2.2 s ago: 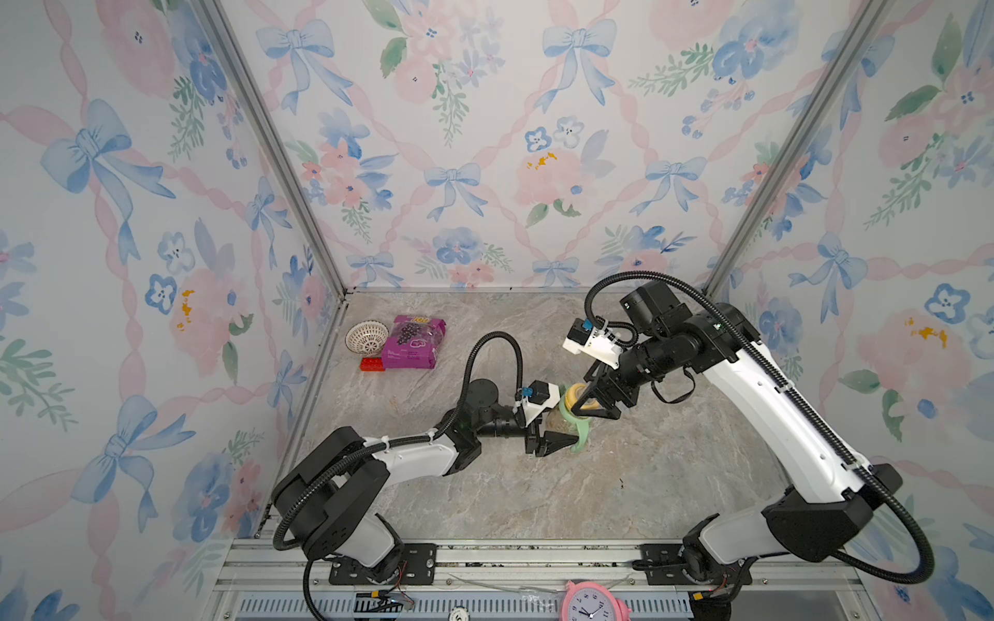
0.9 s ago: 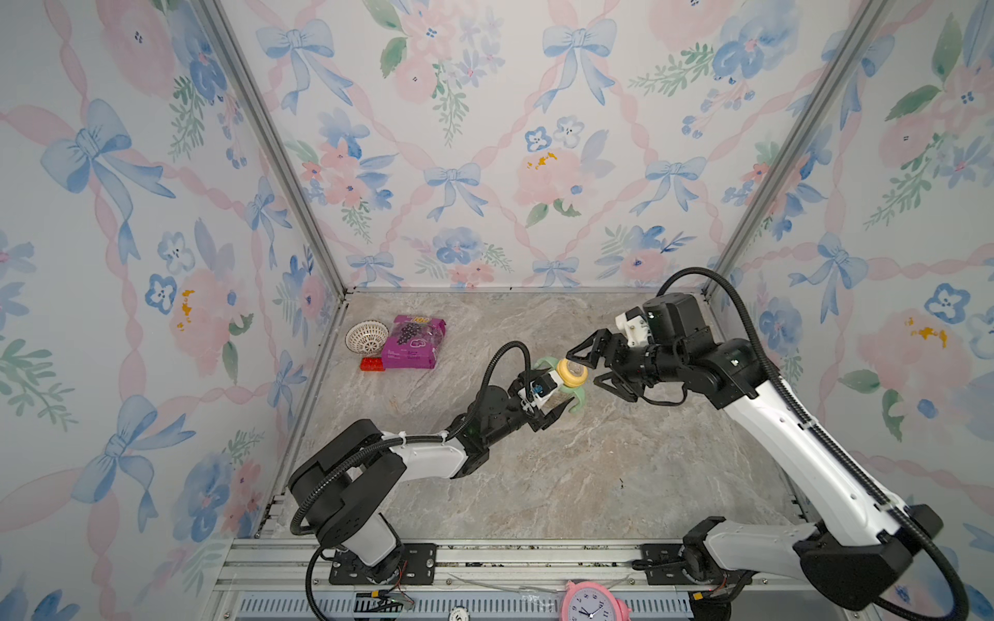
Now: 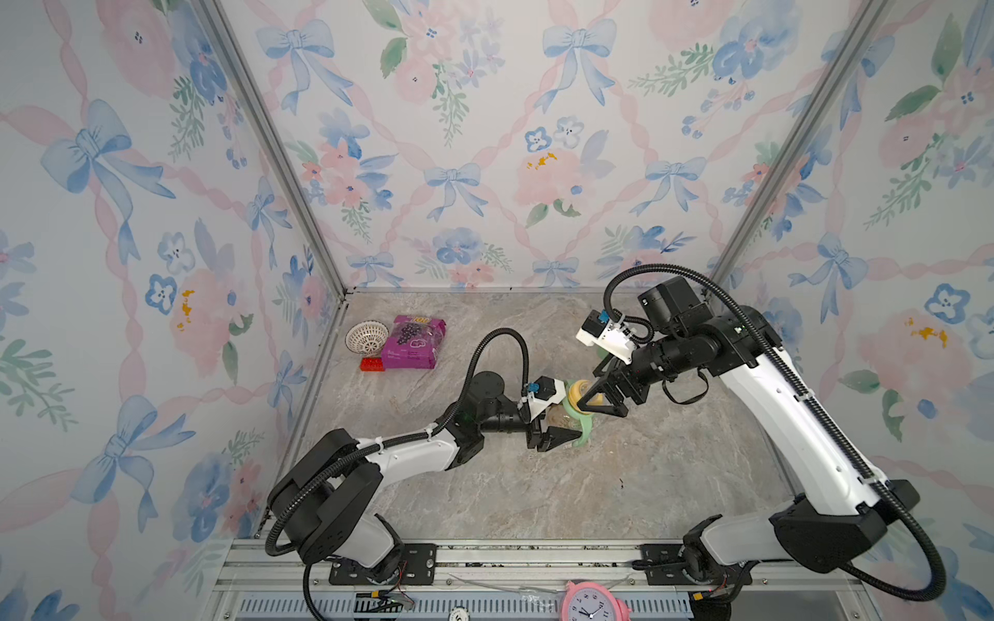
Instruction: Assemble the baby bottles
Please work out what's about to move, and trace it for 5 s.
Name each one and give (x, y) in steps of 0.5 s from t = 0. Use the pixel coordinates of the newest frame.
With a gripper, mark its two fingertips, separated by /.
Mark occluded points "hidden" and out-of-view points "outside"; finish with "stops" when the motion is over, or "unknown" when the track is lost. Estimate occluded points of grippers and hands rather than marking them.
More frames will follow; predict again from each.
clear baby bottle with green handles: (567, 418) (566, 418) (565, 414) (564, 400) (564, 403) (565, 415) (565, 416) (568, 411) (574, 402) (565, 397) (566, 411)
yellow nipple ring: (582, 394) (582, 394) (581, 390) (579, 375) (579, 380) (581, 395) (583, 396) (585, 391) (588, 380) (578, 374) (582, 391)
robot's left gripper: (575, 402)/(581, 433) (576, 404)/(581, 436) (573, 408)/(579, 438) (559, 374)/(577, 401) (564, 380)/(577, 409) (574, 405)/(579, 435) (574, 406)/(579, 436) (576, 403)/(582, 432) (568, 374)/(587, 401) (555, 373)/(574, 398) (577, 401)/(584, 432)
robot's right gripper: (580, 405)/(596, 375) (583, 411)/(595, 386) (580, 408)/(591, 392) (578, 361)/(602, 380) (609, 336)/(638, 342) (585, 404)/(600, 376) (580, 411)/(594, 386) (580, 406)/(589, 391) (573, 372)/(598, 379) (589, 342)/(616, 367) (602, 387)/(624, 368)

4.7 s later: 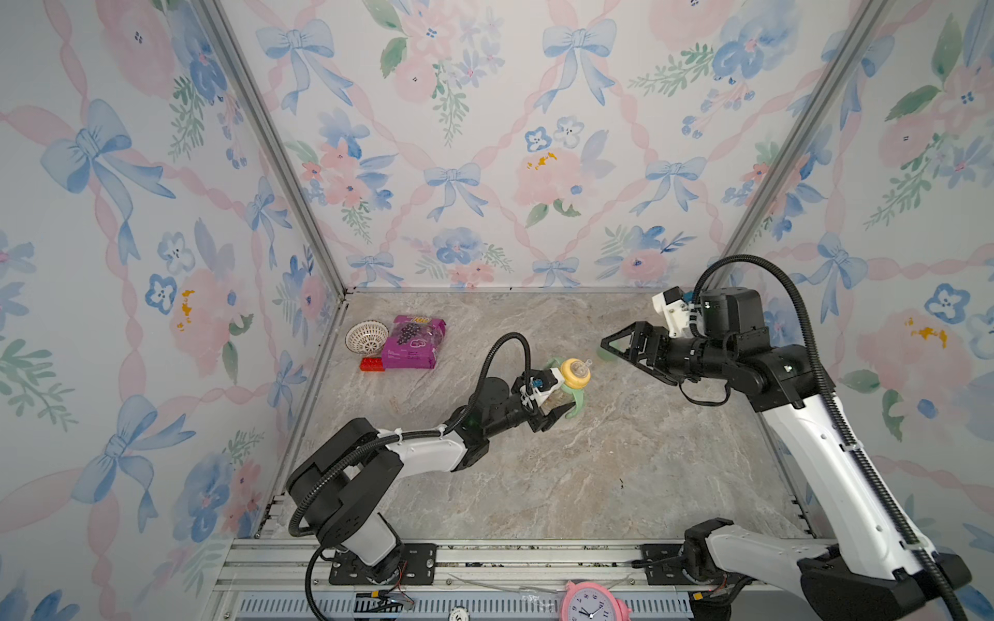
clear baby bottle with green handles: (562, 396) (568, 419) (568, 421) (570, 416) (570, 416) (570, 416) (571, 414) (574, 399) (568, 410) stops
yellow nipple ring: (575, 373) (586, 401) (586, 401) (589, 397) (590, 396) (590, 396) (590, 392) (590, 380) (586, 390) stops
robot's left gripper: (558, 376)/(575, 403) (578, 406)/(583, 437) (579, 409)/(584, 439) (581, 404)/(586, 435) (583, 403)/(587, 434) (582, 405)/(587, 436) (579, 402)/(586, 431) (563, 368)/(581, 394) (568, 386)/(580, 415) (582, 402)/(587, 433) (580, 406)/(585, 435)
robot's right gripper: (603, 343)/(631, 359) (594, 397)/(611, 372) (584, 415)/(597, 390) (581, 413)/(594, 392) (585, 408)/(598, 388) (586, 407)/(598, 390) (585, 403)/(597, 392) (580, 360)/(603, 387) (611, 337)/(637, 351) (582, 406)/(600, 384) (583, 405)/(594, 393)

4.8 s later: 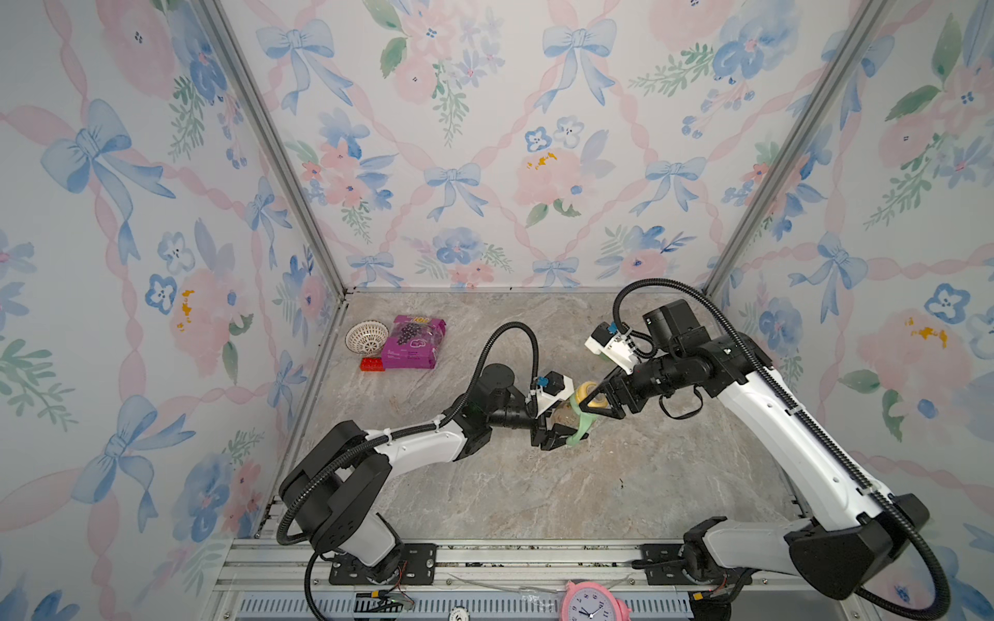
clear baby bottle with green handles: (568, 416) (572, 406) (560, 397) (561, 402) (554, 416) (546, 423) (541, 426) (537, 426) (545, 414) (556, 403) (558, 406)
yellow nipple ring: (589, 396) (588, 384) (571, 373) (573, 377) (566, 392) (558, 400) (553, 401) (549, 400) (558, 391) (569, 383) (572, 387)
robot's left gripper: (581, 405)/(586, 435) (574, 390)/(587, 419) (544, 373)/(564, 397) (566, 384)/(580, 413) (561, 397)/(572, 429) (550, 406)/(562, 437) (545, 409)/(557, 440) (543, 406)/(556, 436) (542, 398)/(556, 426) (560, 389)/(572, 418) (562, 393)/(573, 422)
robot's right gripper: (582, 407)/(597, 391) (579, 388)/(597, 385) (585, 344)/(607, 376) (629, 335)/(663, 355) (605, 349)/(636, 359) (598, 342)/(623, 348) (600, 344)/(623, 348) (601, 349)/(621, 353) (614, 359)/(632, 363) (597, 356)/(614, 358) (583, 378)/(599, 377)

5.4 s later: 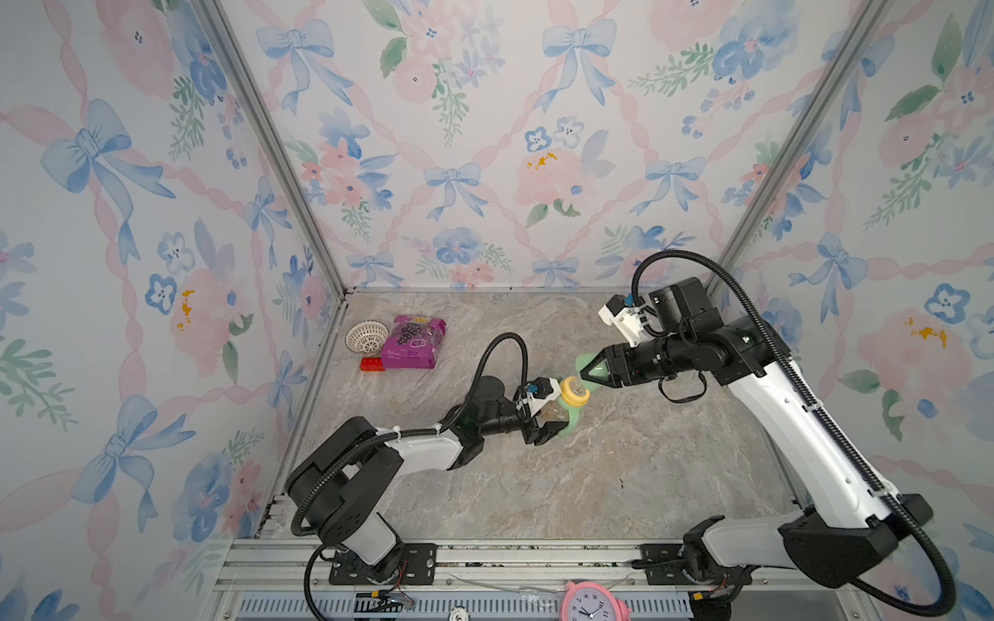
yellow nipple ring: (575, 390) (575, 393) (574, 398) (574, 404) (575, 407) (575, 407) (577, 407) (579, 406) (580, 408) stops
green dome cap: (590, 368) (586, 378) (582, 387) (580, 393) (579, 396) (579, 397) (582, 397) (586, 395) (588, 397) (588, 404) (587, 406)
robot's right gripper: (584, 374)/(600, 372) (576, 385)/(594, 383) (578, 393)/(595, 390) (571, 399)/(590, 396) (570, 404)/(588, 400) (568, 405)/(585, 402) (568, 406)/(587, 401) (565, 420)/(592, 414) (589, 397)/(620, 391) (575, 391)/(609, 391) (568, 397)/(603, 401)

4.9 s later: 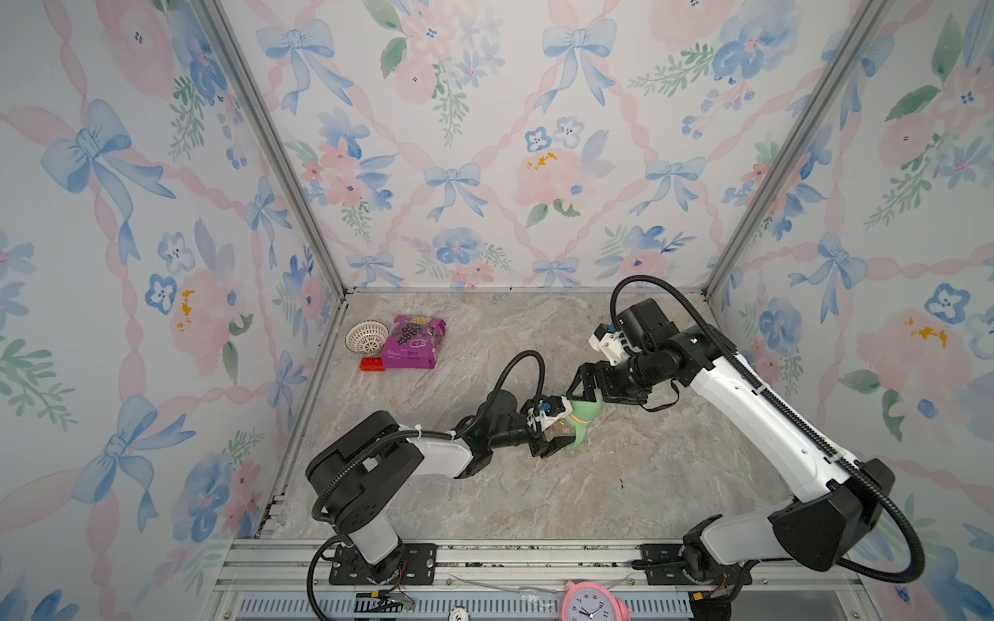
clear baby bottle with green handles: (565, 425) (565, 430) (565, 428) (563, 428) (561, 429) (564, 433) (562, 439) (554, 451) (545, 460) stops
yellow nipple ring: (579, 415) (579, 419) (579, 418) (576, 416) (573, 415) (573, 415) (571, 421) (561, 433) (549, 443) (546, 444) (540, 444)
green dome cap: (587, 405) (587, 410) (586, 410) (582, 408) (578, 407) (578, 407) (576, 412) (564, 423) (552, 433) (547, 435) (541, 436)
robot's left gripper: (569, 408)/(579, 438) (566, 412)/(577, 441) (565, 408)/(577, 437) (556, 409)/(570, 436) (554, 412)/(569, 437) (558, 415)/(575, 439) (554, 419)/(577, 447) (537, 434)/(560, 464) (520, 436)/(544, 464) stops
robot's right gripper: (568, 396)/(603, 399) (563, 397)/(597, 404) (560, 396)/(591, 407) (556, 403)/(581, 413) (554, 404)/(575, 413) (557, 403)/(578, 410) (557, 420)/(581, 422) (546, 435)/(571, 434) (539, 441)/(564, 438) (537, 443)/(562, 440) (528, 442)/(553, 439)

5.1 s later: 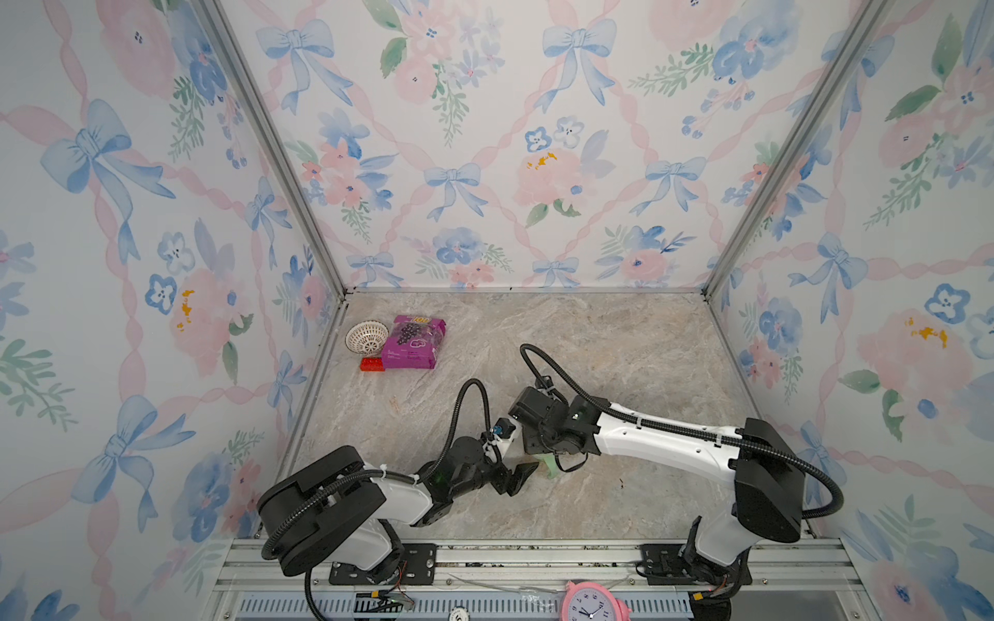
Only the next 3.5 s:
robot's left gripper: (514, 440)/(537, 465) (513, 441)/(537, 465) (511, 438)/(536, 465) (513, 430)/(539, 461) (477, 400)/(512, 425) (370, 384)/(411, 377) (375, 394)/(415, 391) (387, 378)/(425, 378)
robot's right gripper: (527, 441)/(552, 439) (525, 441)/(551, 439) (519, 443)/(551, 440) (513, 441)/(555, 436) (550, 394)/(590, 392) (657, 388)/(696, 397) (645, 383)/(683, 389) (646, 373)/(684, 377)

